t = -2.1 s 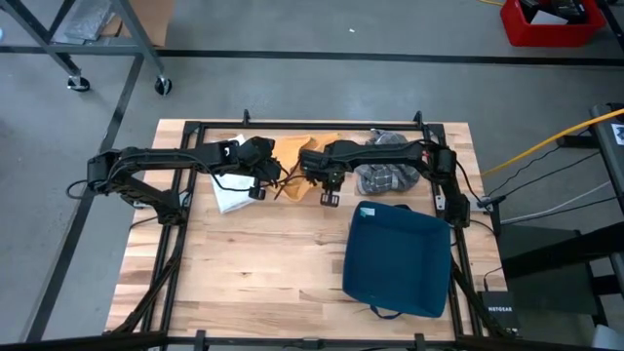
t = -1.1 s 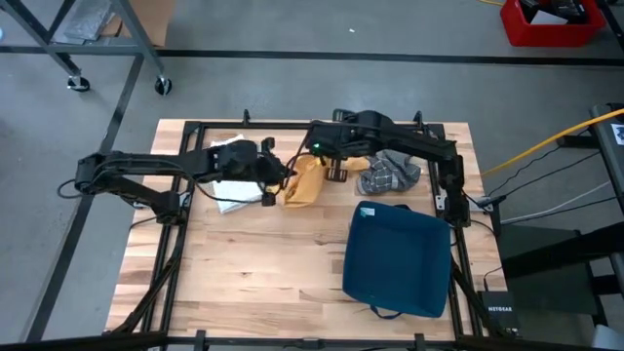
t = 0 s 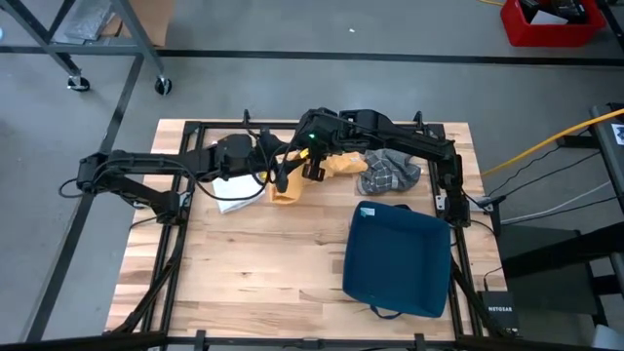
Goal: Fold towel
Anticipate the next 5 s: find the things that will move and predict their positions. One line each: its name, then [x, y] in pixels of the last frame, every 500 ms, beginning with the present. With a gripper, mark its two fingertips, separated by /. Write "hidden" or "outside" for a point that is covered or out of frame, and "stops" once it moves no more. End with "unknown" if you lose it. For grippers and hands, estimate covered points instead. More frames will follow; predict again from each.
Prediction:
orange towel: [308, 172] [308, 172] [297, 165] [284, 157] [274, 155] [280, 175] [284, 175] [284, 175] [284, 180] stops
robot's left gripper: [300, 146]/[305, 157] [302, 147]/[302, 148] [285, 94]/[285, 94] [229, 17]/[229, 17] [272, 116]/[272, 116] [277, 164]/[277, 164] [282, 164]/[282, 164] [285, 169]/[285, 169] [283, 155]/[283, 158] [275, 157]/[276, 168] [270, 163]/[270, 173]
robot's right gripper: [303, 150]/[303, 150] [308, 150]/[308, 149] [330, 141]/[332, 132] [329, 146]/[330, 136] [330, 157]/[331, 146] [309, 173]/[310, 163] [290, 169]/[292, 160] [285, 170]/[287, 162] [299, 172]/[299, 172] [326, 195]/[326, 195] [328, 214]/[328, 214]

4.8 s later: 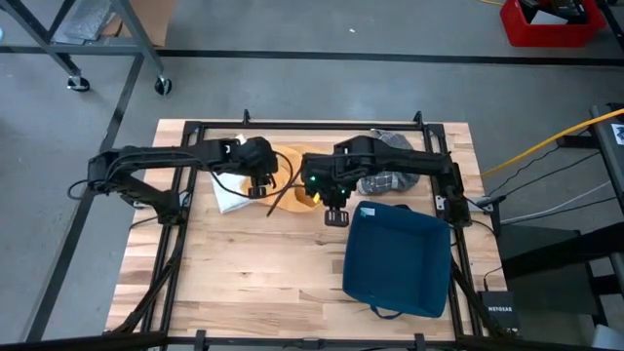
robot's left gripper: [270, 164]/[271, 174] [274, 153]/[274, 162] [266, 156]/[266, 165] [266, 157]/[265, 166] [259, 170]/[258, 176] [256, 174]/[256, 174] [260, 164]/[260, 165] [263, 161]/[264, 161] [263, 158]/[264, 165] [266, 153]/[265, 162] [269, 157]/[268, 166]
robot's right gripper: [327, 206]/[327, 206] [329, 224]/[329, 223] [329, 225]/[329, 225] [329, 225]/[329, 225] [329, 224]/[329, 224] [327, 213]/[327, 212] stops

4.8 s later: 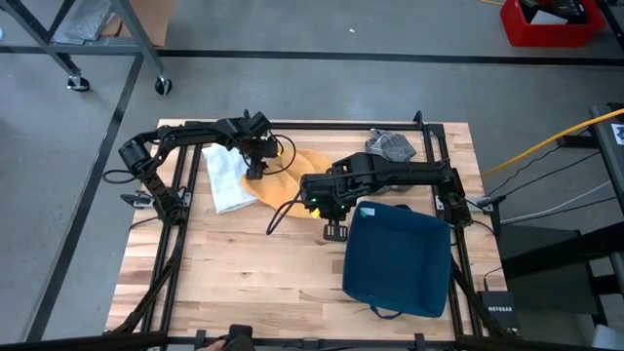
orange towel: [290, 181] [290, 183] [290, 185] [290, 186] [288, 186] [286, 186] [289, 174] [295, 154] [298, 133] [289, 96] [281, 65]
robot's left gripper: [268, 158]/[267, 166] [271, 159]/[269, 168] [272, 161]/[270, 170] [274, 167]/[271, 175] [269, 172]/[266, 180] [266, 174]/[266, 175] [268, 163]/[268, 163] [258, 120]/[258, 120] [259, 79]/[259, 79] [239, 38]/[239, 38] [214, 7]/[214, 7]
robot's right gripper: [327, 217]/[328, 216] [327, 217]/[328, 216] [324, 226]/[324, 225] [324, 226]/[324, 225] [324, 226]/[324, 225] [326, 213]/[326, 212] [327, 177]/[327, 176] [341, 132]/[342, 131] [335, 106]/[336, 105] [336, 48]/[337, 48] outside

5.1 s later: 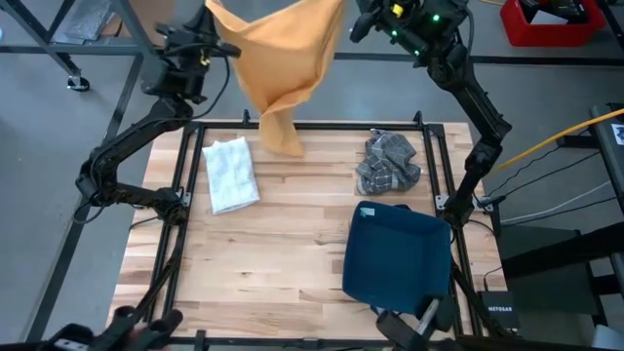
orange towel: [280, 59] [281, 59] [282, 59] [283, 62] [286, 81] [289, 99] [285, 130] [281, 160] [279, 181] [280, 196] [282, 204]
robot's left gripper: outside outside outside outside outside [220, 6]/[220, 6] [222, 67]/[222, 67] [221, 125]/[221, 125] [219, 177]/[219, 177] [215, 223]/[215, 223] [203, 245]/[203, 245]
robot's right gripper: outside outside outside outside outside [366, 26]/[366, 25] [348, 91]/[348, 90] [344, 150]/[344, 149] [335, 213]/[334, 212] [335, 259]/[335, 258] [340, 279]/[340, 278]

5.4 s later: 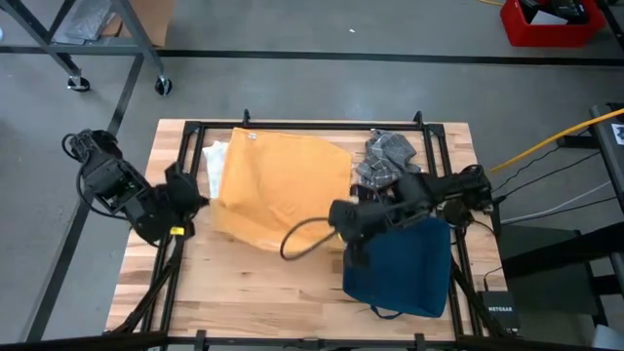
orange towel: [282, 192] [279, 184] [279, 178] [280, 170] [286, 156] [292, 141] [296, 137] [293, 150] [291, 159] stops
robot's left gripper: [213, 202]/[213, 202] [217, 158]/[217, 158] [205, 129]/[205, 129] [202, 119]/[202, 119] [217, 91]/[217, 91] [225, 71]/[225, 71] [225, 72]/[225, 72] [226, 108]/[226, 108] [222, 144]/[222, 144] [221, 156]/[221, 156] [220, 158]/[221, 162]
robot's right gripper: [339, 236]/[339, 235] [334, 184]/[334, 184] [339, 148]/[339, 147] [353, 131]/[353, 131] [360, 116]/[360, 115] [361, 90]/[362, 89] [358, 84]/[358, 83] [356, 121]/[356, 121] [347, 145]/[347, 144] [351, 170]/[351, 169] [350, 173]/[350, 168]

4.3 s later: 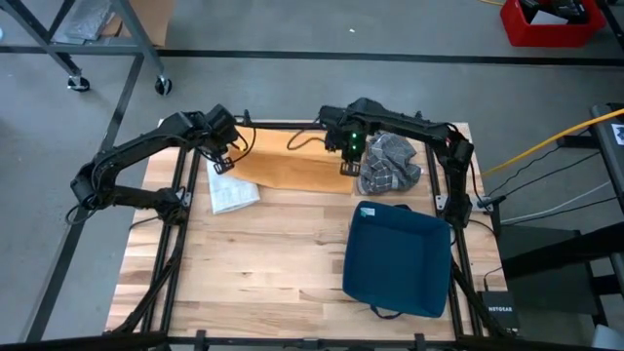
orange towel: [291, 161] [291, 162] [291, 163] [291, 163] [291, 163] [291, 163] [291, 163] [291, 167] [289, 195] [279, 211] [269, 228]
robot's left gripper: [221, 148]/[221, 148] [222, 157]/[223, 158] [229, 159]/[232, 165] [271, 163]/[273, 168] [290, 172]/[291, 174] [311, 175]/[312, 176] [331, 175]/[331, 175] [320, 194]/[320, 194] [302, 232]/[302, 232] [263, 244]/[263, 244] [250, 267]/[250, 267]
robot's right gripper: [350, 161]/[350, 161] [350, 172]/[350, 170] [347, 174]/[348, 166] [343, 173]/[344, 165] [349, 172]/[348, 164] [339, 147]/[338, 139] [325, 121]/[327, 113] [326, 121]/[327, 114] [341, 141]/[343, 134] [343, 166]/[345, 158] [335, 212]/[333, 203]

